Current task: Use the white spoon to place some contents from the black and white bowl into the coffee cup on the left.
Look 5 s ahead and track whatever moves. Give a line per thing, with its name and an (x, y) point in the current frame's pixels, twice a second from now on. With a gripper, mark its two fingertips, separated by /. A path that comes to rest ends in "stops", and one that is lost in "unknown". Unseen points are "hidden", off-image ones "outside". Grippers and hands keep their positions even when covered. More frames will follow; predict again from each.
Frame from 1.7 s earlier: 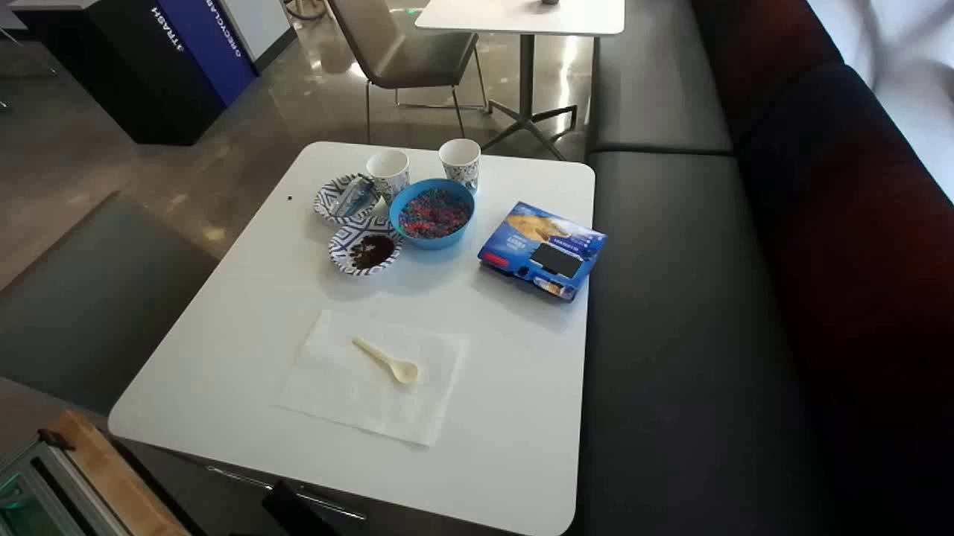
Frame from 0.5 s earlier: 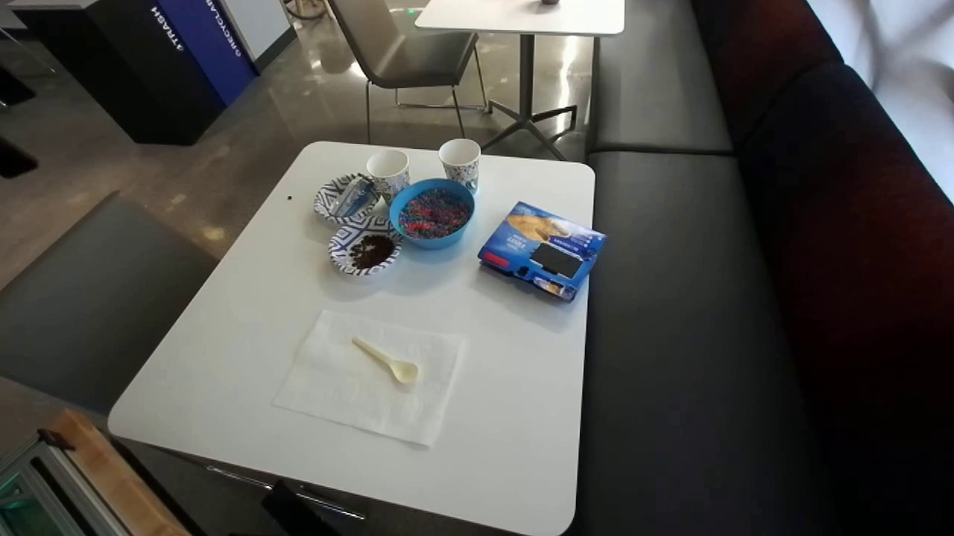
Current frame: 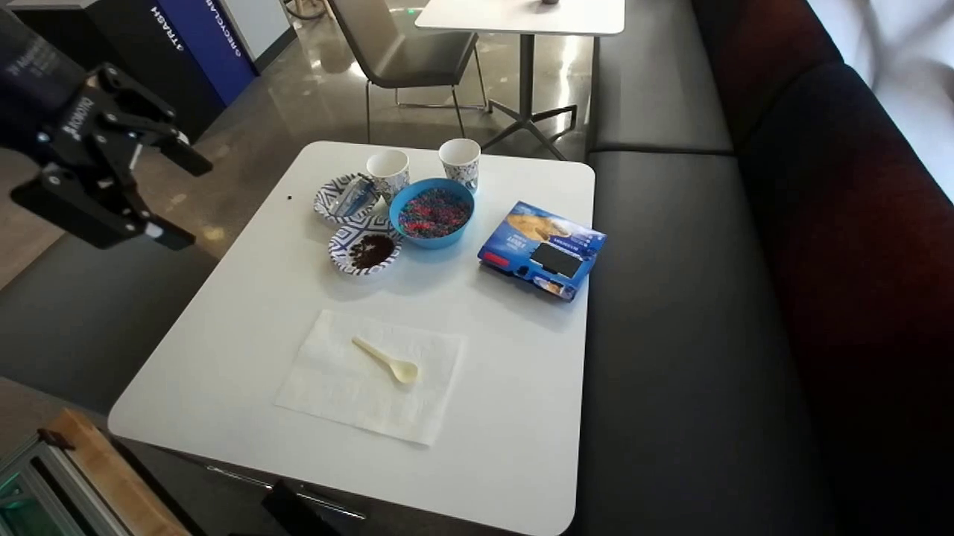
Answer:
gripper: (191, 240)/(207, 172) (261, 292)/(296, 230) (265, 337)/(316, 285) (274, 345)/(326, 294) (285, 348)/(332, 297) (308, 361)/(349, 311) (331, 369)/(368, 323) (348, 372)/(381, 329) (371, 368)/(391, 343) (377, 366)/(389, 350) (380, 366)/(388, 354)

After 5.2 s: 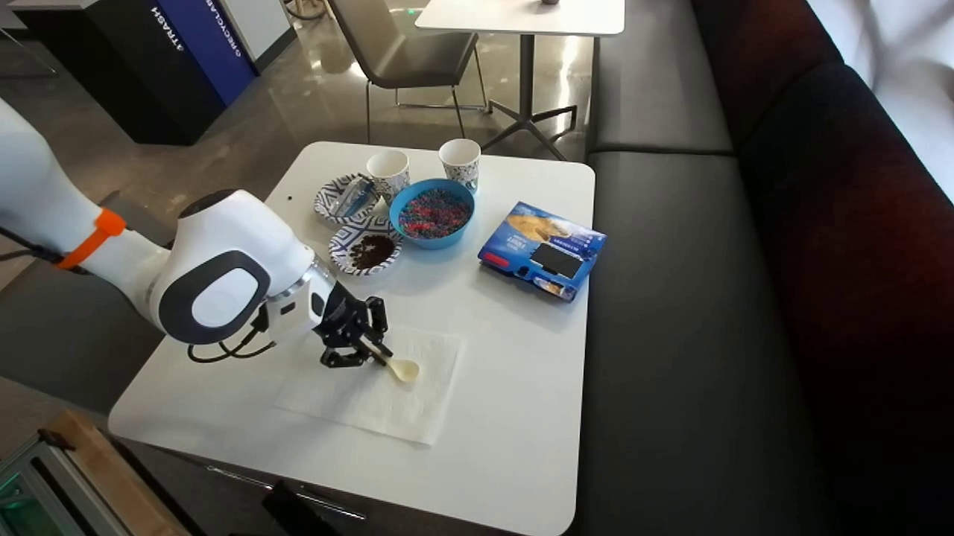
white plastic spoon: (389, 360) (374, 347) (350, 319) (334, 293) (307, 257) (290, 239) (284, 234) (284, 227) (297, 229) (314, 235) (328, 240)
gripper: (383, 362)/(387, 356) (366, 350)/(370, 343) (343, 323)/(346, 316) (334, 307)/(336, 300) (317, 261)/(316, 255) (280, 241)/(278, 235) (287, 244)/(285, 239) (284, 228)/(282, 222) (296, 231)/(296, 225) (310, 239)/(310, 232) (317, 240)/(318, 234)

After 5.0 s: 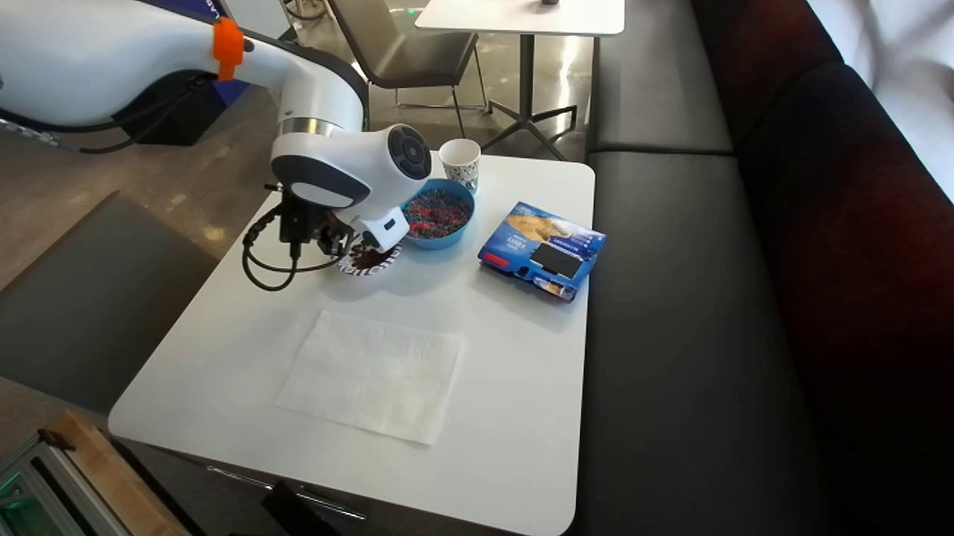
white plastic spoon: (328, 240) (340, 244) (344, 246) (348, 248) (351, 251) (354, 252) (356, 252) stops
gripper: (317, 240)/(318, 234) (329, 243)/(330, 237) (329, 239)/(330, 233) (331, 239)/(331, 233) (333, 244)/(334, 238) (338, 245)/(339, 239) (341, 247)/(342, 240) (347, 251)/(348, 244) stops

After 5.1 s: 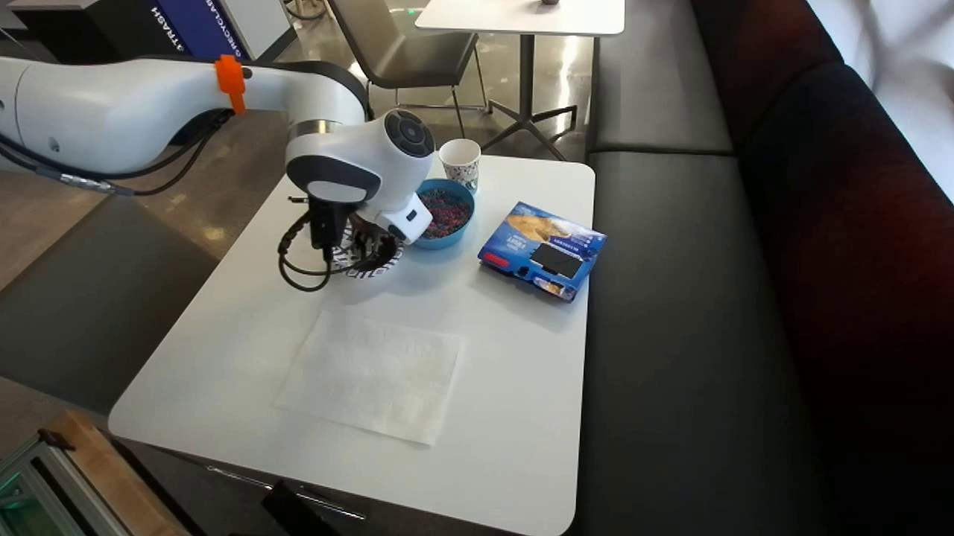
white plastic spoon: (361, 256) (362, 256) (364, 255) (362, 256) (360, 260) (358, 258) (353, 251) (349, 243) (346, 230) (344, 216) (341, 203)
gripper: (355, 251)/(354, 245) (360, 251)/(359, 246) (362, 253)/(361, 247) (363, 257)/(362, 252) (366, 264)/(364, 259) (361, 262)/(359, 257) (355, 258)/(352, 254) (351, 248)/(349, 243) (349, 231)/(347, 226) (344, 207)/(340, 203) (344, 207)/(341, 203)

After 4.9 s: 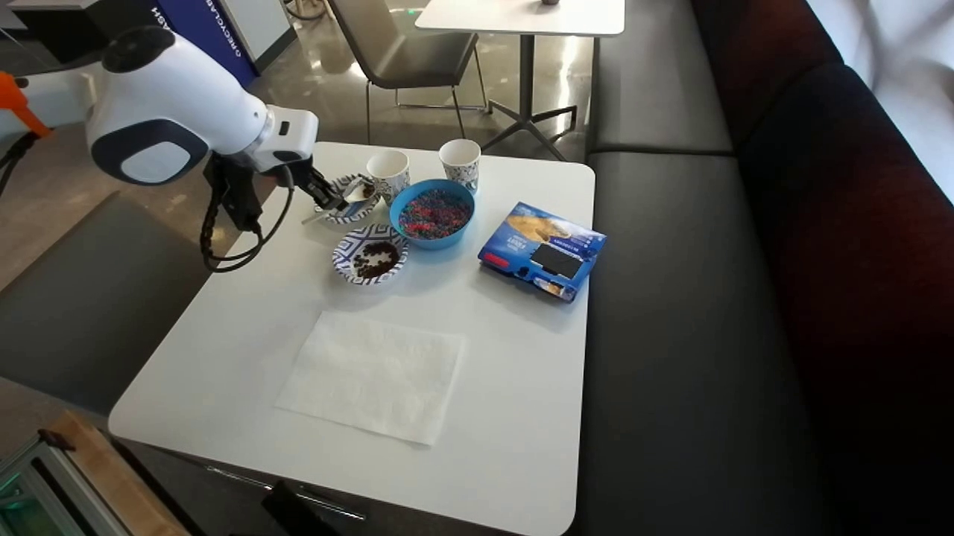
white plastic spoon: (341, 204) (342, 194) (359, 177) (360, 176) (361, 175) (365, 175) (372, 175) (377, 173) (380, 167) (386, 163) (386, 155)
gripper: (344, 207)/(341, 203) (345, 195)/(342, 191) (360, 178)/(357, 175) (371, 173)/(368, 171) (367, 173)/(364, 171) (367, 174)/(363, 173) (376, 174)/(372, 174) (384, 173)/(380, 174) (384, 166)/(380, 168) (387, 161)/(384, 164) (388, 153)/(386, 157)

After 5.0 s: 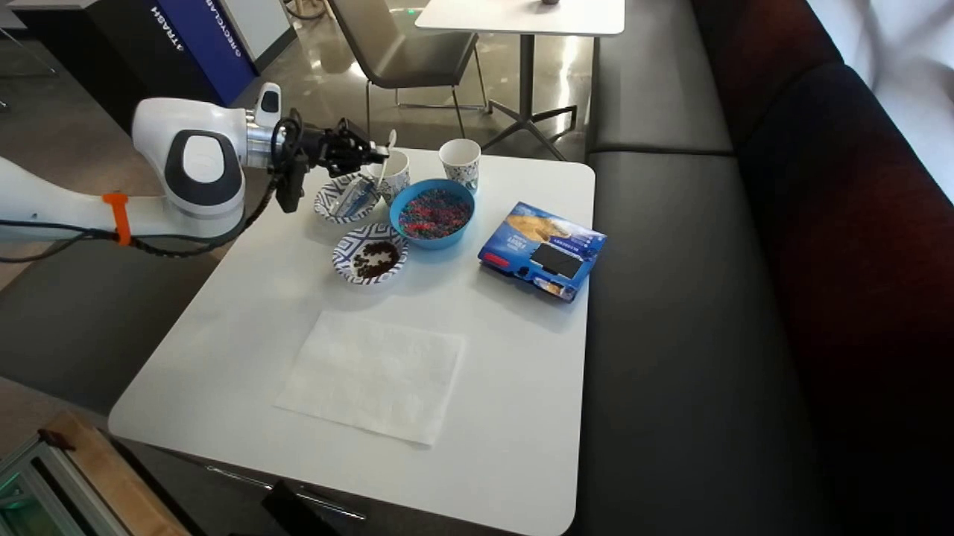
white plastic spoon: (386, 155) (380, 137) (368, 110) (383, 134) (379, 136) (390, 163) (388, 222) (379, 257) (380, 278) (392, 314) (399, 341)
gripper: (388, 153)/(386, 157) (380, 133)/(379, 139) (368, 109)/(369, 115) (385, 134)/(384, 139) (380, 131)/(379, 136) (393, 162)/(390, 165) (389, 223)/(385, 223) (377, 268)/(374, 266) (379, 276)/(375, 274) (393, 319)/(389, 316) (400, 346)/(397, 342)

